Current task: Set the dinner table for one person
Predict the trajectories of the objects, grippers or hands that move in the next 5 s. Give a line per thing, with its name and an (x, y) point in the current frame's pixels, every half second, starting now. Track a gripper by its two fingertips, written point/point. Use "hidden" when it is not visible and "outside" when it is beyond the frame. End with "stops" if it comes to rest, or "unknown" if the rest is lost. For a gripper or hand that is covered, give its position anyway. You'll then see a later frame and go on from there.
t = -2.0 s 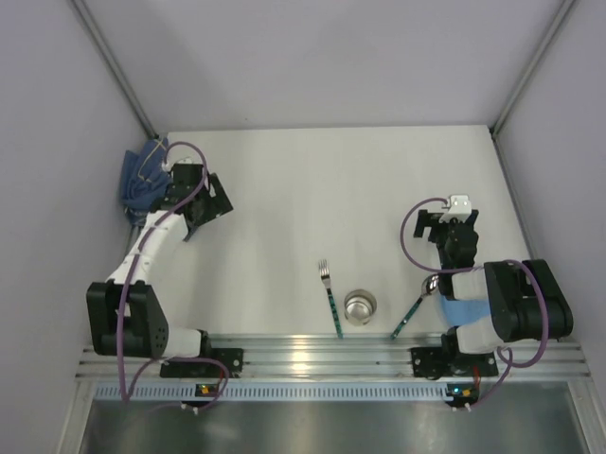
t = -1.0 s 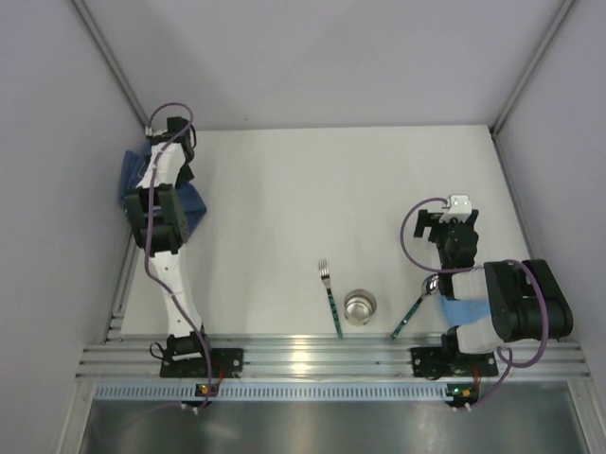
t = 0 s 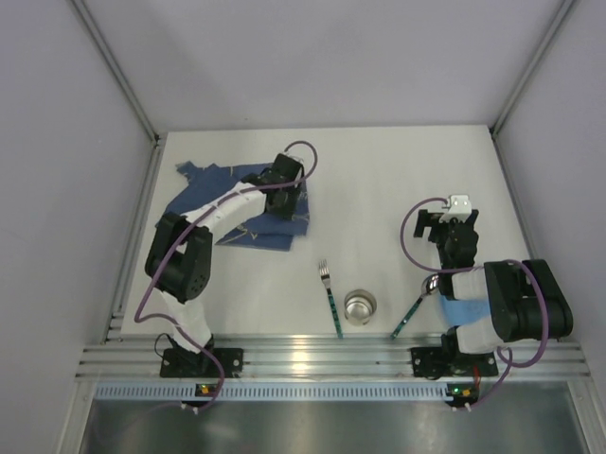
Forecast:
blue cloth placemat: (241, 205) (241, 205) (241, 205) (244, 203) (245, 203) (251, 202) (293, 212) (315, 218) stops
green-handled fork: (330, 297) (330, 297) (330, 297) (330, 297) (330, 297) (331, 298) (331, 303) (329, 308) stops
robot's left gripper: (269, 209)/(285, 214) (235, 211)/(267, 208) (243, 238)/(273, 235) (239, 226)/(267, 213) (227, 215)/(250, 198) (249, 202)/(250, 202) (305, 214)/(306, 214) (271, 192)/(301, 197) (235, 235)/(263, 227) (260, 245)/(279, 235) (272, 232)/(272, 232)
robot's right gripper: (421, 213)/(454, 213) (423, 213)/(456, 213) (422, 213)/(455, 213) (378, 144)/(410, 147) (340, 210)/(370, 209) (348, 222)/(378, 219) (353, 221)/(384, 218) (353, 206)/(384, 204) (343, 195)/(368, 198) (337, 208)/(342, 210) (341, 215)/(341, 215)

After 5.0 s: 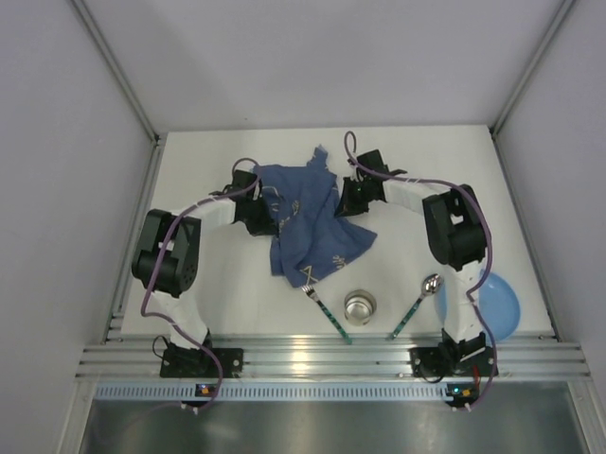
blue cloth placemat: (312, 218) (321, 205) stops
green-handled fork: (326, 313) (334, 302) (334, 302) (334, 302) (334, 302) (338, 301) (346, 300) (335, 282) (282, 223) (256, 208) (246, 212)
metal cup: (360, 306) (360, 306) (360, 306) (360, 306) (360, 306) (360, 306) (383, 305) stops
robot's left gripper: (275, 232)/(275, 232) (238, 220)/(238, 220) (209, 219)/(236, 209) (269, 248)/(299, 246) (315, 269)/(340, 270) (331, 269)/(341, 270) (336, 269)/(336, 269) (335, 251)/(335, 251) (274, 183)/(274, 183) (252, 181)/(252, 181) (236, 175)/(255, 179)
robot's right gripper: (337, 215)/(338, 216) (400, 211)/(401, 211) (394, 208)/(423, 217) (372, 213)/(403, 218) (378, 251)/(410, 255) (386, 258)/(419, 262) (386, 262)/(419, 265) (386, 262)/(419, 265) (385, 263)/(417, 266) (381, 267)/(413, 270) (376, 259)/(407, 261)

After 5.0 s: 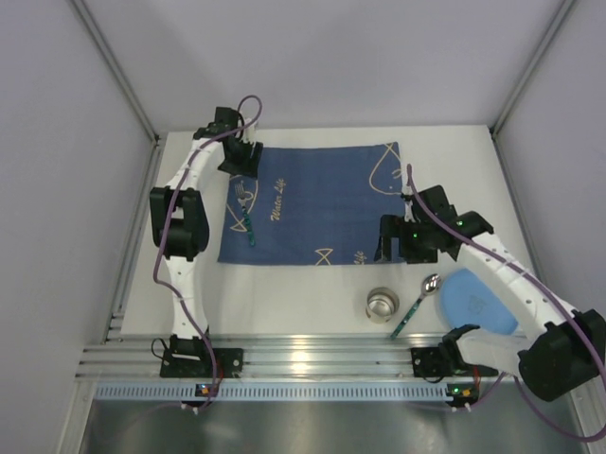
metal cup: (383, 305) (383, 292) (384, 269) (383, 240) (377, 193) (373, 162) stops
green-handled spoon: (418, 304) (418, 304) (418, 304) (418, 304) (418, 304) (418, 304) (418, 304) (418, 304) (418, 304) (417, 287) (408, 265)
robot's left gripper: (236, 174)/(256, 178) (229, 164)/(252, 164) (225, 196)/(249, 196) (223, 196)/(250, 194) (225, 197)/(255, 194) (225, 204)/(255, 199) (250, 198)/(280, 197) (289, 229)/(318, 232) (289, 240)/(318, 243) (281, 244)/(311, 246) (284, 231)/(315, 235)
robot's right gripper: (376, 259)/(407, 261) (387, 281)/(411, 284) (397, 303)/(398, 304) (399, 241)/(400, 241) (399, 165)/(399, 165) (384, 167)/(385, 168) (379, 165)/(408, 174) (398, 269)/(430, 282) (401, 292)/(431, 307) (413, 303)/(420, 306) (413, 241)/(416, 242)

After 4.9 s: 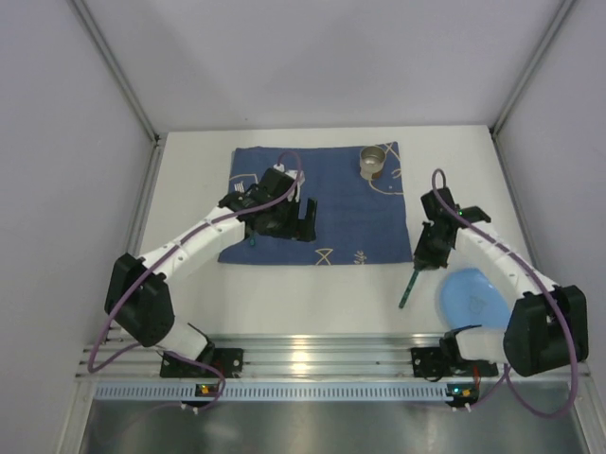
green-handled spoon: (416, 273) (386, 240) (365, 223) (353, 227) stops
light blue plate: (479, 304) (479, 304) (479, 304) (479, 304) (479, 304) (482, 303) (485, 305) (485, 299) (476, 263) (468, 227) (360, 188)
robot's left gripper: (284, 234)/(314, 238) (278, 222)/(309, 228) (269, 222)/(301, 229) (273, 226)/(304, 234) (284, 235)/(313, 242) (279, 241)/(309, 246) (278, 240)/(308, 245) (278, 241)/(308, 246) (270, 250)/(301, 255) (268, 246)/(299, 252) (246, 242)/(280, 245)
robot's right gripper: (417, 268)/(420, 269) (368, 196)/(371, 196) (361, 215)/(375, 214) (406, 209)/(434, 214) (437, 269)/(455, 277) (439, 274)/(450, 279) (443, 264)/(455, 270) (441, 277)/(455, 285) (446, 289)/(446, 289) (447, 214)/(447, 214) (321, 175)/(322, 175)

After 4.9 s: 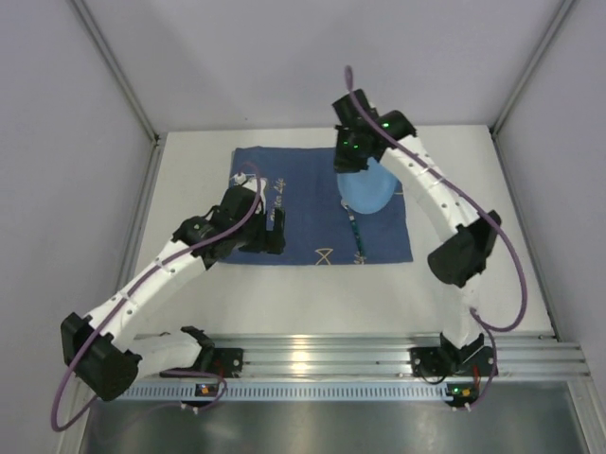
light blue plate: (366, 184) (320, 217) (300, 215) stops
robot's left gripper: (251, 240)/(284, 244) (230, 255)/(265, 255) (229, 257)/(264, 257) (216, 234)/(251, 235) (206, 245)/(238, 248) (196, 228)/(226, 226) (204, 223)/(233, 222) stops
robot's right gripper: (339, 171)/(340, 171) (290, 215)/(290, 215) (260, 208)/(273, 209) (283, 212)/(312, 209) (348, 218)/(381, 209) (380, 220)/(416, 218) (401, 225)/(438, 227) (423, 221)/(456, 222) (415, 214)/(447, 209) stops

